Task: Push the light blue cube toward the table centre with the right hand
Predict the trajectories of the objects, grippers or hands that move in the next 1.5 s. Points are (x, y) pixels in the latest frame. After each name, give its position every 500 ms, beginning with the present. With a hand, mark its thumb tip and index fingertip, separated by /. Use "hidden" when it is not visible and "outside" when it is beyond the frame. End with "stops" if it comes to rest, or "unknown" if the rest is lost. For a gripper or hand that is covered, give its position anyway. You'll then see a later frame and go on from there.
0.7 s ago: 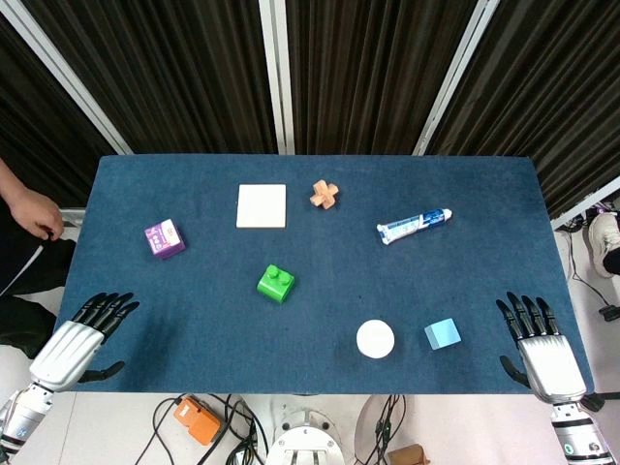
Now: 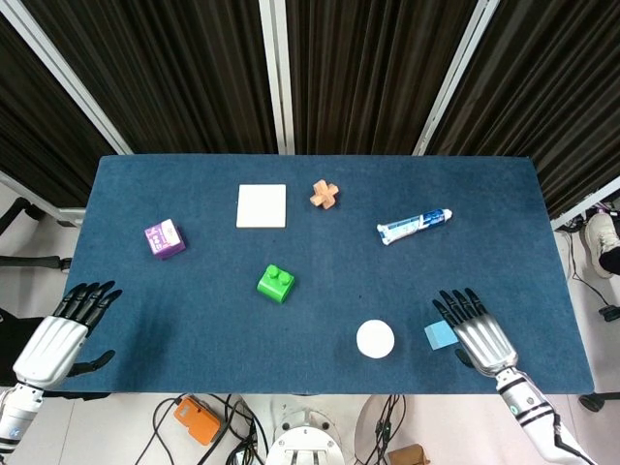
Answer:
light blue cube: (443, 334) (424, 322) (369, 292) (356, 296)
right robot hand: (457, 351)/(434, 301) (423, 336)/(410, 304) (370, 306)/(355, 271) (364, 309)/(339, 264)

